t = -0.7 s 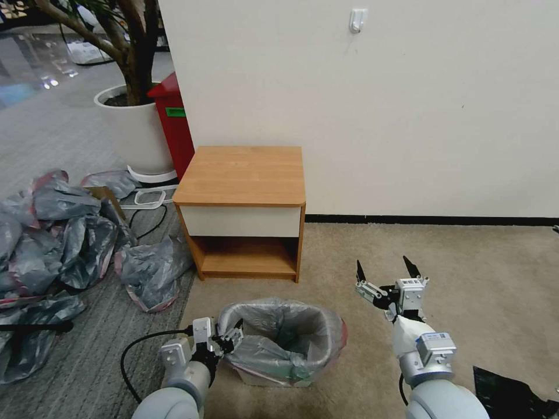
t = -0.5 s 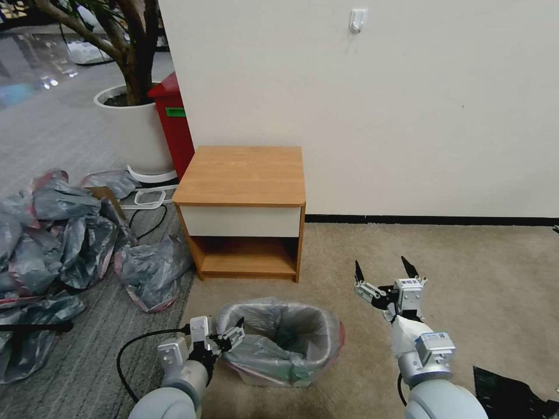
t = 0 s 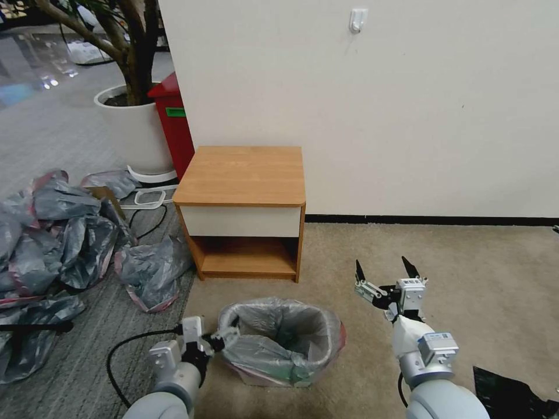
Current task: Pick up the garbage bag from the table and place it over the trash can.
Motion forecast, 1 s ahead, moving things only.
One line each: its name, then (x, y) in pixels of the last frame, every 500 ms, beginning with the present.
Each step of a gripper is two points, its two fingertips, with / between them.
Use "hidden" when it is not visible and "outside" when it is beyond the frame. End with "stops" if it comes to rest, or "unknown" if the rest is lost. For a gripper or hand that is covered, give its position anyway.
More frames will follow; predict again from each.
robot's left gripper: (203, 323)/(239, 316) (147, 275)/(194, 273) (148, 283)/(197, 282)
robot's right gripper: (402, 259)/(358, 262) (421, 278)/(375, 274) (434, 287)/(386, 281)

